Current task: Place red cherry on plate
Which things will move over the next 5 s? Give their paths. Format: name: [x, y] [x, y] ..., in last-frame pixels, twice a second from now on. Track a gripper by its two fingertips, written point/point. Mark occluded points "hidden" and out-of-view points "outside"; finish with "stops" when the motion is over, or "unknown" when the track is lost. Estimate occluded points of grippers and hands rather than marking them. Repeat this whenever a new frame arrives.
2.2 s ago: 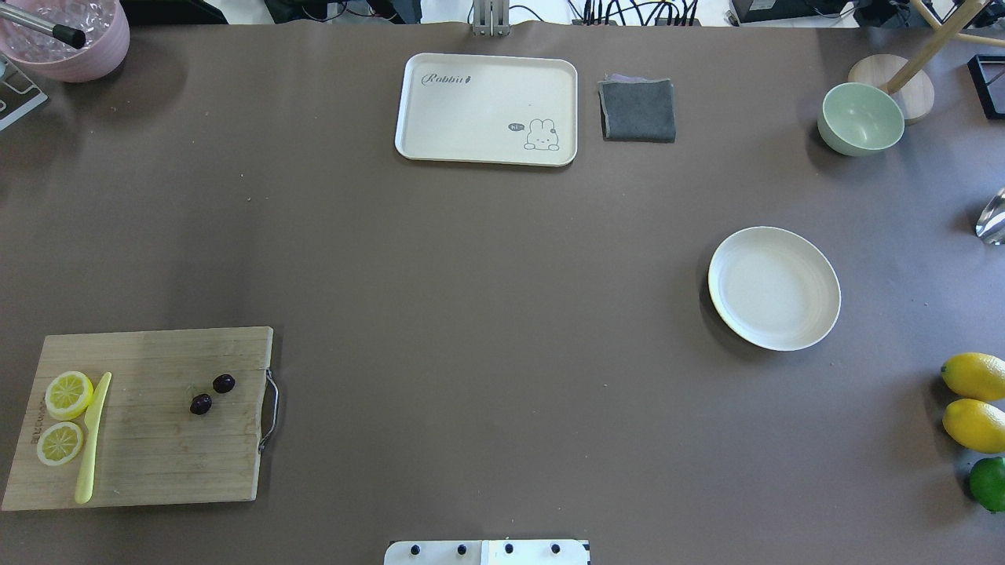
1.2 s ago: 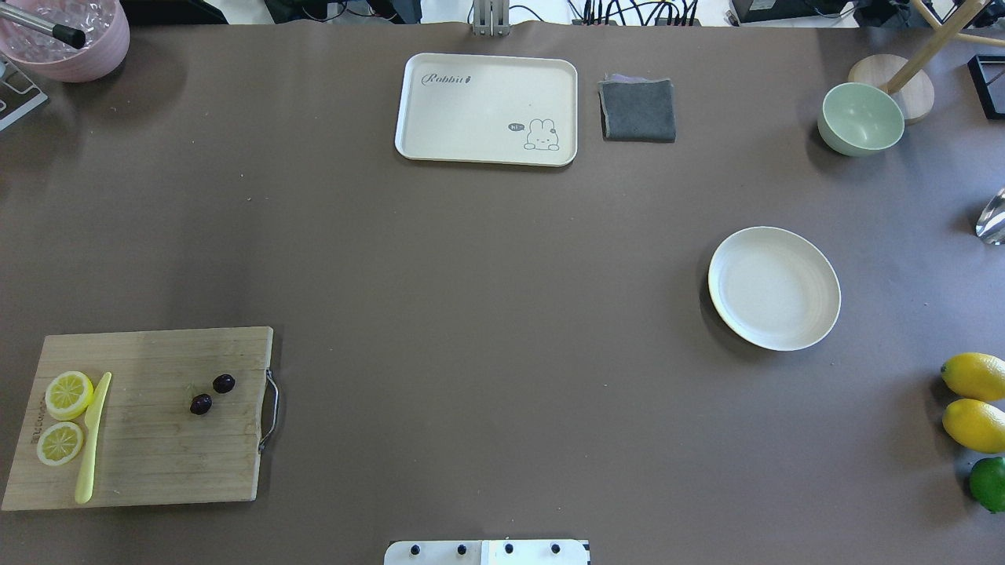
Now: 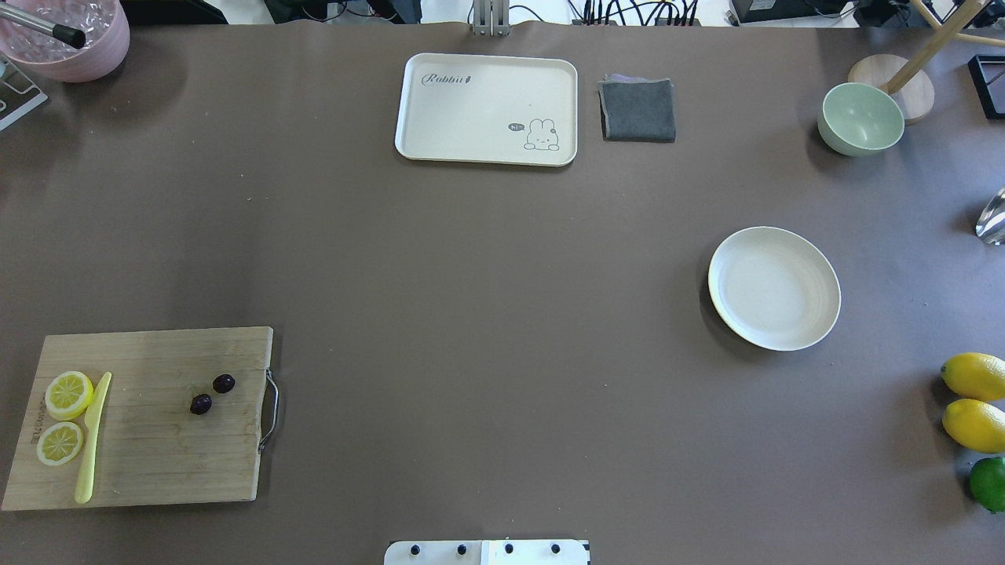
pair of dark red cherries: [212, 394] [212, 394] [212, 394] [212, 394] [212, 394] [213, 394] [215, 393] [216, 391] [231, 388] [248, 385] [269, 376]
robot's left gripper: outside outside [42, 307]/[89, 321] [136, 364]/[185, 372] [163, 402]/[215, 410] [182, 406]/[221, 413] [190, 405]/[216, 410] [196, 405]/[213, 408] [204, 404]/[211, 406] [234, 390]/[241, 391] [266, 379]/[273, 379]
robot's right gripper: outside outside outside outside outside outside outside outside outside [890, 228]/[946, 214] [826, 251]/[875, 238]

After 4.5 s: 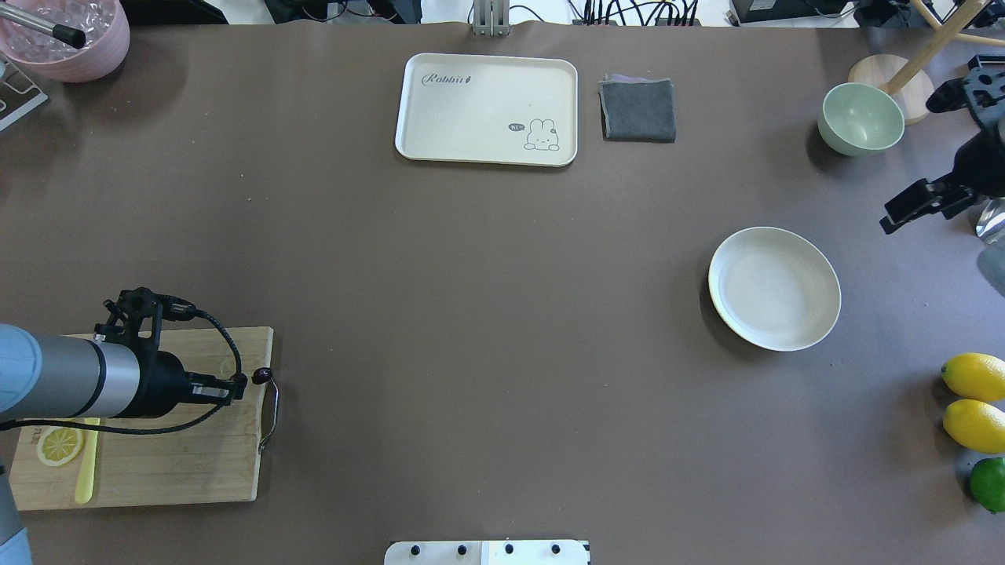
pair of dark red cherries: [248, 385] [269, 376] [291, 367] [318, 358] [346, 350] [374, 341] [414, 330] [426, 331] hidden hidden hidden
round white plate: [774, 289] [774, 289] [771, 289] [735, 289] [699, 289] [655, 292] [530, 336] [465, 372] stops
robot's left gripper: [235, 390]/[242, 391] [266, 379]/[273, 379] [280, 374]/[287, 374] [285, 372]/[292, 373] [300, 367]/[307, 367] [363, 350]/[370, 350] [406, 340]/[414, 339] [420, 345]/[428, 344] [430, 367]/[439, 366] [433, 381]/[443, 380] [443, 393]/[456, 392]
robot's right gripper: [887, 229]/[943, 214] [825, 252]/[874, 238] [817, 268]/[862, 256] [820, 275]/[837, 271] [813, 280]/[816, 279] [717, 280]/[719, 280] [584, 337]/[587, 337] [530, 373]/[533, 373] [518, 364]/[534, 366] [549, 320]/[605, 329] [593, 313]/[650, 321]

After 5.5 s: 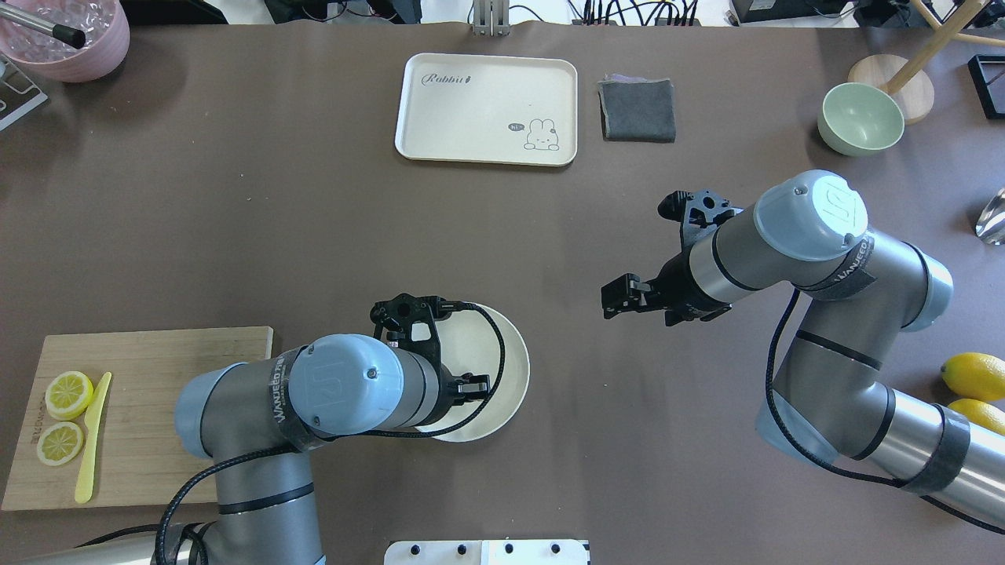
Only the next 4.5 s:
robot's left gripper: [438, 394]/[472, 392] [389, 349]/[451, 347] [245, 247]/[307, 259] outside/[37, 221] outside outside outside outside stops
robot's right gripper: [609, 312]/[665, 318] [659, 288]/[714, 287] [756, 276]/[809, 266] [875, 270]/[926, 254] [988, 275]/outside outside outside outside stops

